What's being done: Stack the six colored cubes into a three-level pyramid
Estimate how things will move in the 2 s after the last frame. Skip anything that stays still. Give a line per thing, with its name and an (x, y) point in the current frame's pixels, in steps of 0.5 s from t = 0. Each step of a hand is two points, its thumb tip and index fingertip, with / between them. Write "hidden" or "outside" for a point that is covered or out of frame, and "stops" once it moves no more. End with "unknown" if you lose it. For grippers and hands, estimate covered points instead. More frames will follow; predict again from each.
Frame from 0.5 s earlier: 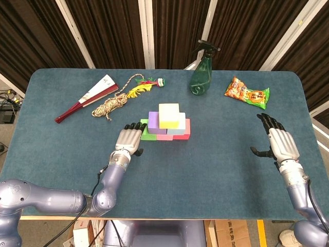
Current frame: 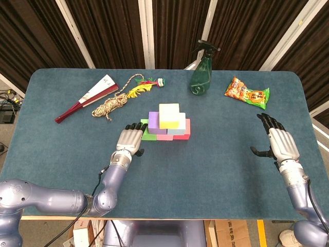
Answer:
left robot hand: (143, 149)/(147, 124) (137, 149)/(141, 123) (114, 148)/(114, 117) (77, 157)/(71, 121) (48, 169)/(38, 132)
right robot hand: (251, 147)/(257, 115) (250, 148)/(255, 116) (248, 150)/(253, 117) (249, 154)/(253, 121) (254, 165)/(257, 132)

